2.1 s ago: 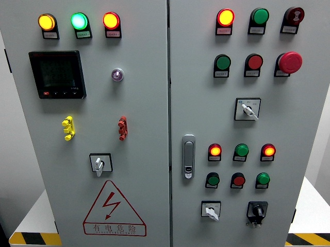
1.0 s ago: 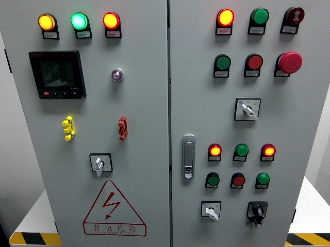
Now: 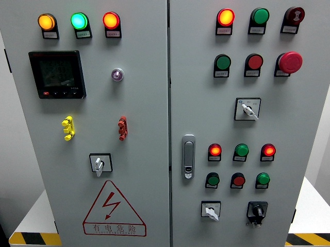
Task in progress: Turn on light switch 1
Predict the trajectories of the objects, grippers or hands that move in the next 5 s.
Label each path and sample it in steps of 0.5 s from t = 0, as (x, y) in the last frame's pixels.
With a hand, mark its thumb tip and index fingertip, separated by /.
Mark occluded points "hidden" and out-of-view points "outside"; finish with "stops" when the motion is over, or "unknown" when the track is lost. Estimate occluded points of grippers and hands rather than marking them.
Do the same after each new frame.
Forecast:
grey robot hand: outside outside outside outside (82, 234)/(93, 230) (91, 216)/(100, 214) (98, 195)/(102, 196) (100, 181)/(102, 184) (100, 175)/(98, 179) (102, 171)/(97, 174) (105, 169)/(97, 171)

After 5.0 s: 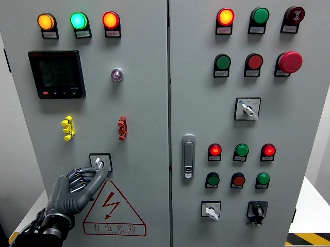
grey robot hand: (105, 169)/(97, 171) (105, 166)/(97, 170) (104, 164)/(96, 171) (104, 163)/(96, 171) (105, 162)/(96, 171) stops

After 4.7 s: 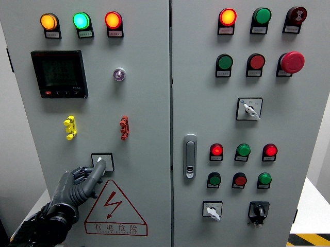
grey robot hand: (103, 161)/(98, 170) (103, 160)/(98, 169) (102, 160)/(98, 169) (100, 160)/(98, 170) (99, 160)/(98, 170) (101, 158)/(97, 170) (107, 158)/(96, 170) (106, 163)/(96, 174) (102, 167)/(95, 177) (95, 179)/(91, 186) (85, 222)/(96, 222)

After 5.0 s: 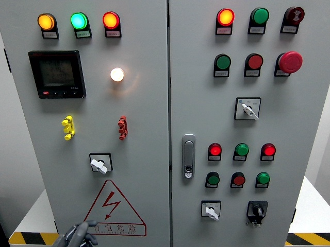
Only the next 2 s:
robot's left hand: (91, 234) outside outside outside outside

